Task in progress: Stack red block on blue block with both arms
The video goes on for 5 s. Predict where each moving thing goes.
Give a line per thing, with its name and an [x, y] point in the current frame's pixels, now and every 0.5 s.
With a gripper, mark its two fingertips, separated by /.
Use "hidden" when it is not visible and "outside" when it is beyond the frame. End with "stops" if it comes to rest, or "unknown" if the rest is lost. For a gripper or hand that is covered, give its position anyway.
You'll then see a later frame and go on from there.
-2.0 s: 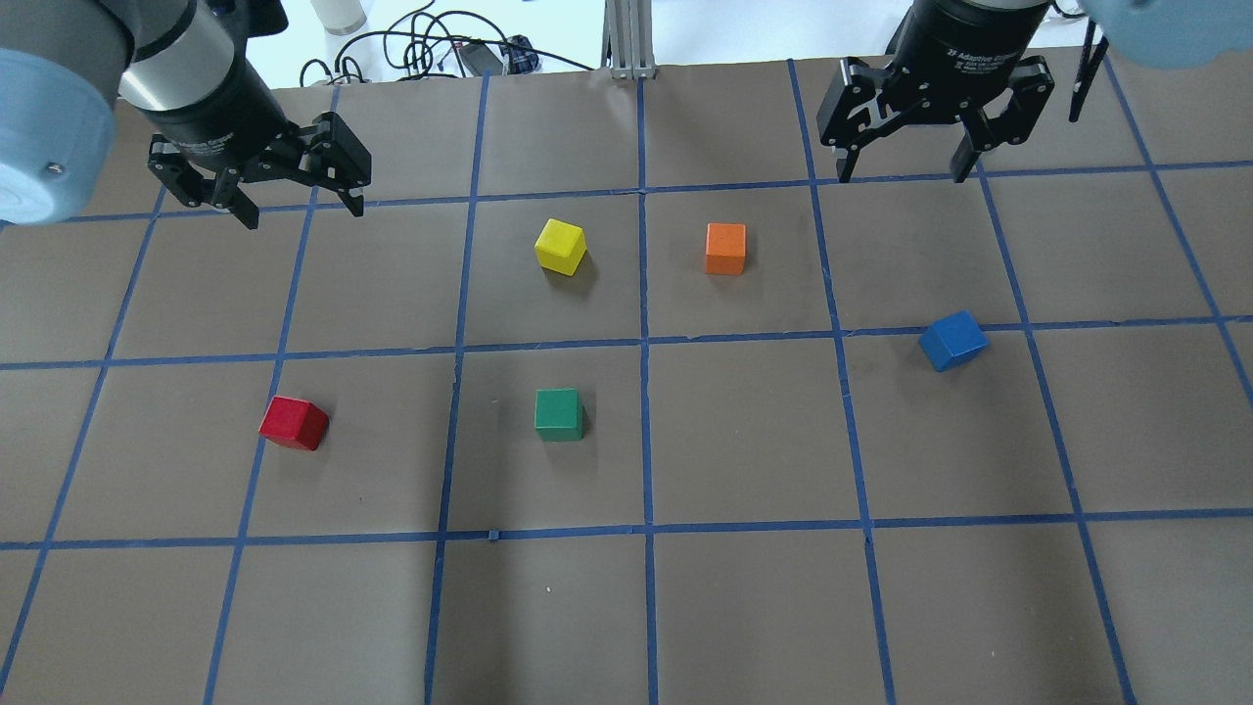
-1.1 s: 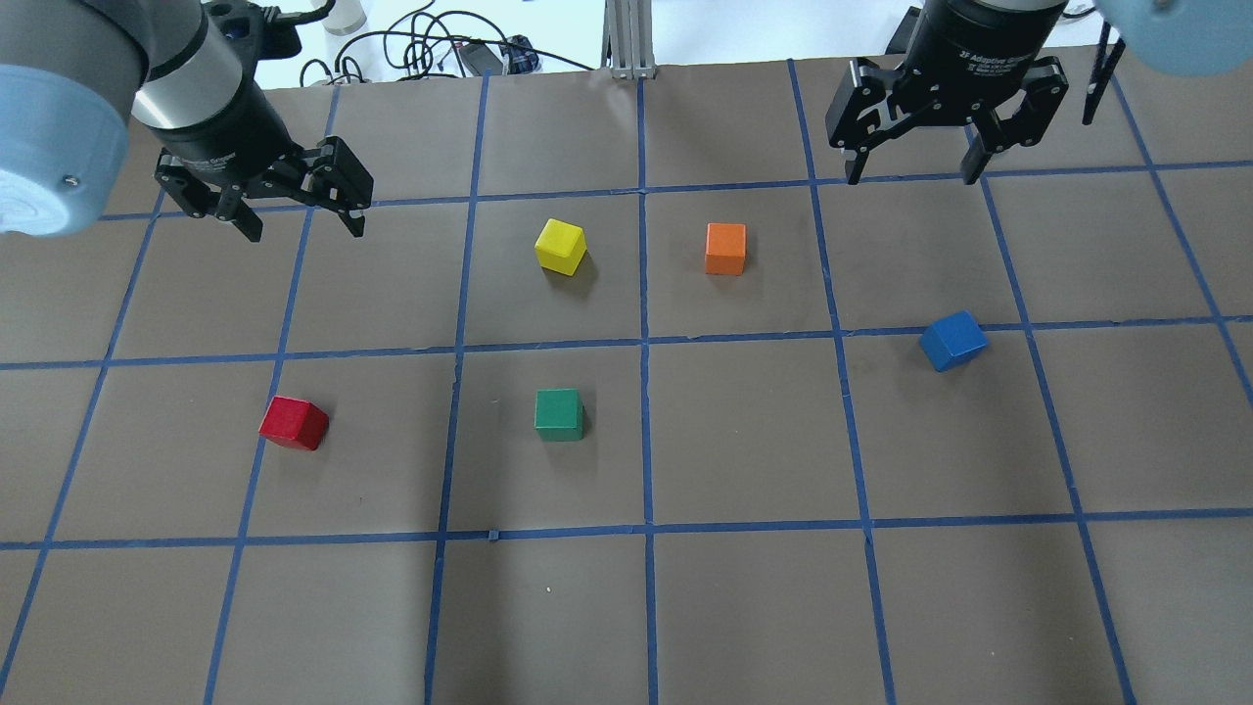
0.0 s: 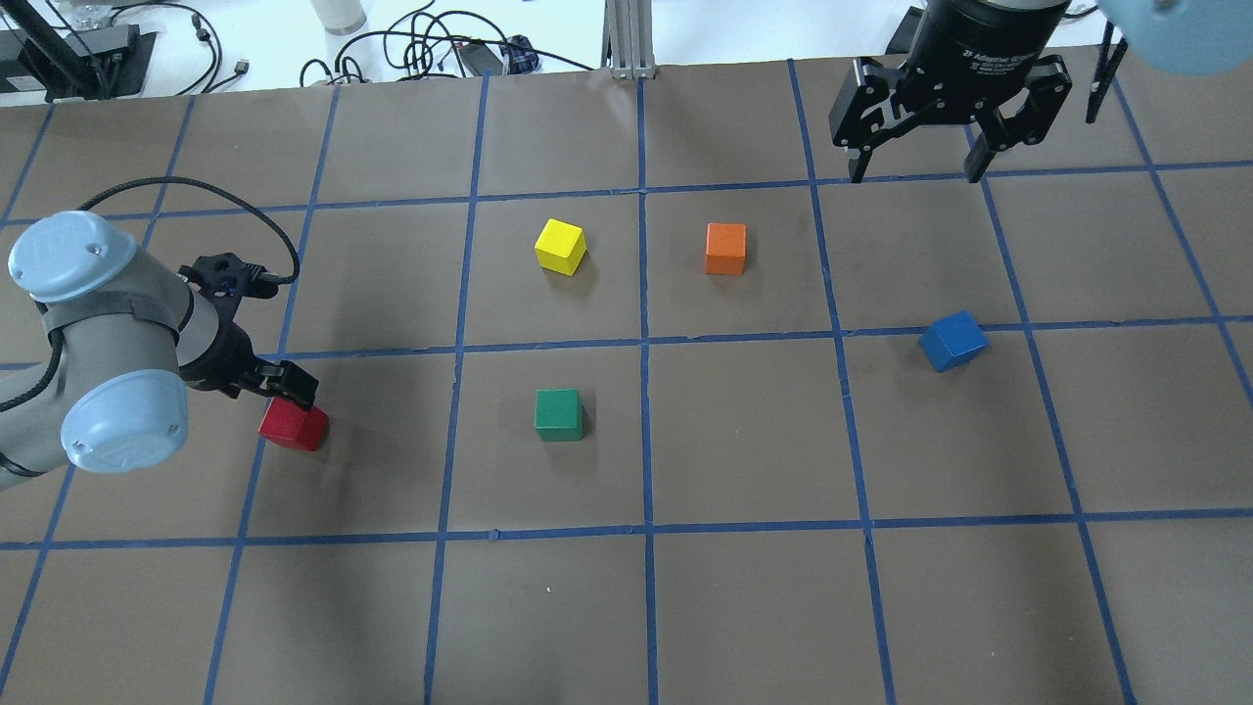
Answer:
red block: [294, 423] [293, 425] [287, 421] [312, 371] [424, 310] [598, 331] [682, 358] [687, 366] stops
robot's left gripper: [241, 390]/[308, 401] [255, 408]/[316, 423] [263, 414]/[304, 424] [285, 352]/[326, 360] [458, 288]/[503, 288] [617, 320]/[660, 316] [662, 357]/[703, 353] [643, 347]/[703, 343] [522, 268]/[597, 260] [345, 215]/[431, 204] [237, 198]/[332, 188]
robot's right gripper: [858, 175]/[964, 176] [858, 176]/[964, 176] [858, 177]/[964, 177] [858, 178]/[964, 179] [858, 179]/[964, 179] [858, 179]/[964, 179] [858, 179]/[964, 179] [858, 179]/[963, 179] [828, 203]/[931, 204] [721, 274]/[807, 269] [658, 320]/[731, 312]

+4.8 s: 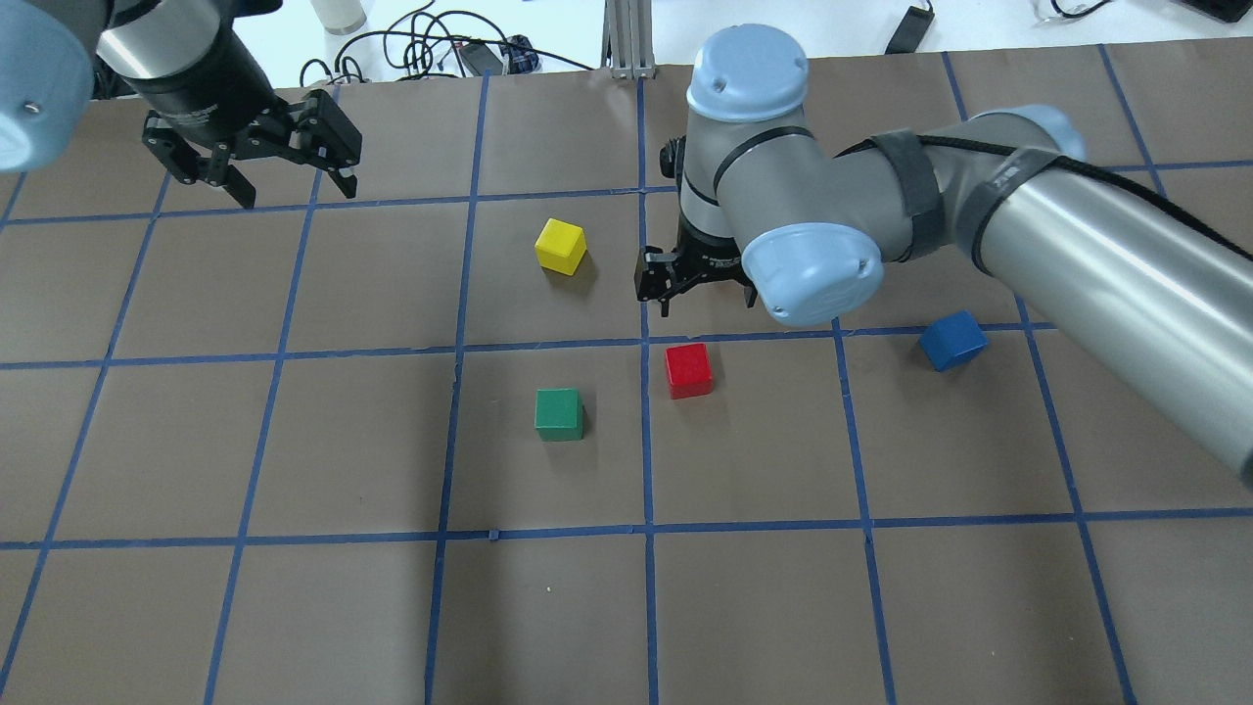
red block: [687, 370] [687, 370] [689, 369] [705, 362] [766, 327] [923, 285] [983, 298] [997, 311] [985, 317] [976, 321] [969, 324]
robot's left gripper: [254, 200]/[347, 190] [221, 202]/[318, 192] [225, 209]/[322, 198] [234, 217]/[329, 206] [239, 218]/[334, 207] stops
robot's right gripper: [667, 310]/[744, 302] [655, 337]/[724, 328] [663, 361]/[722, 353] [681, 358]/[721, 352] [740, 322]/[783, 315] [892, 274]/[938, 266] [969, 297]/[1011, 281] [968, 306]/[1008, 291] [953, 313]/[992, 299] [948, 318]/[987, 304] [937, 318]/[981, 303]

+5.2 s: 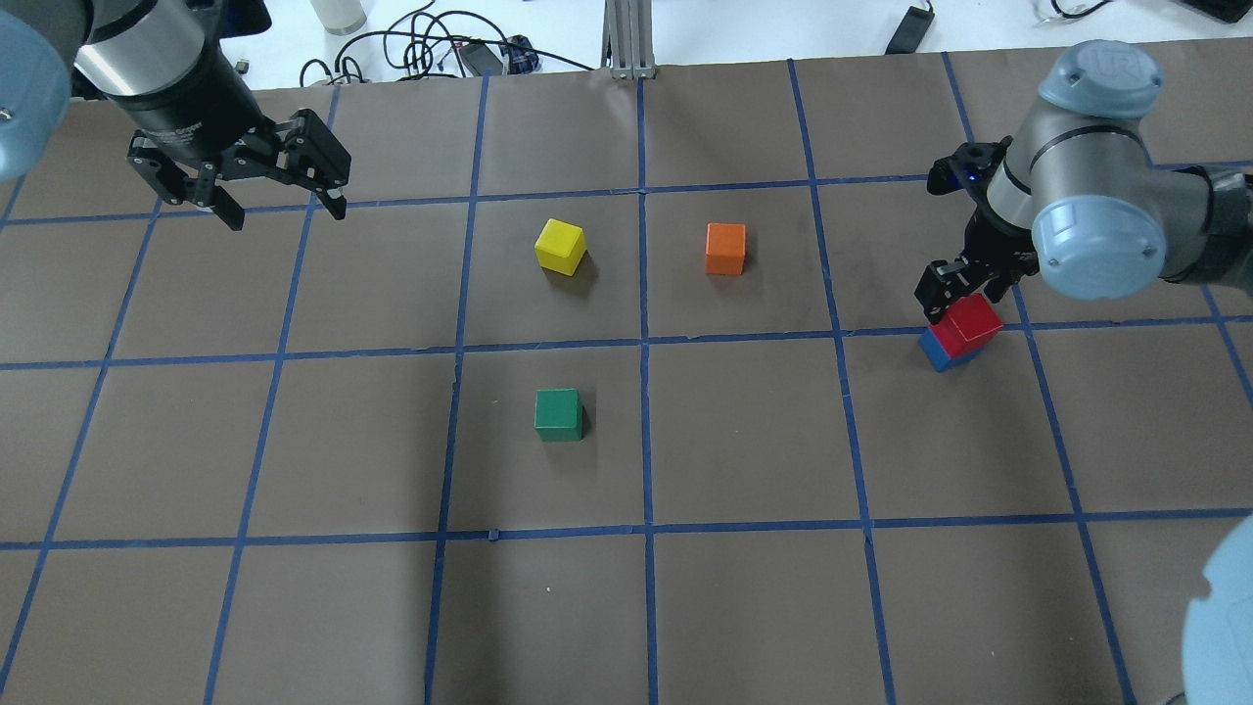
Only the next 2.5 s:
robot's right gripper: [933, 315]/[989, 296] [966, 269]/[1032, 245] [903, 220]/[990, 201] [849, 225]/[943, 209] [833, 199]/[929, 189] [827, 175]/[925, 171]

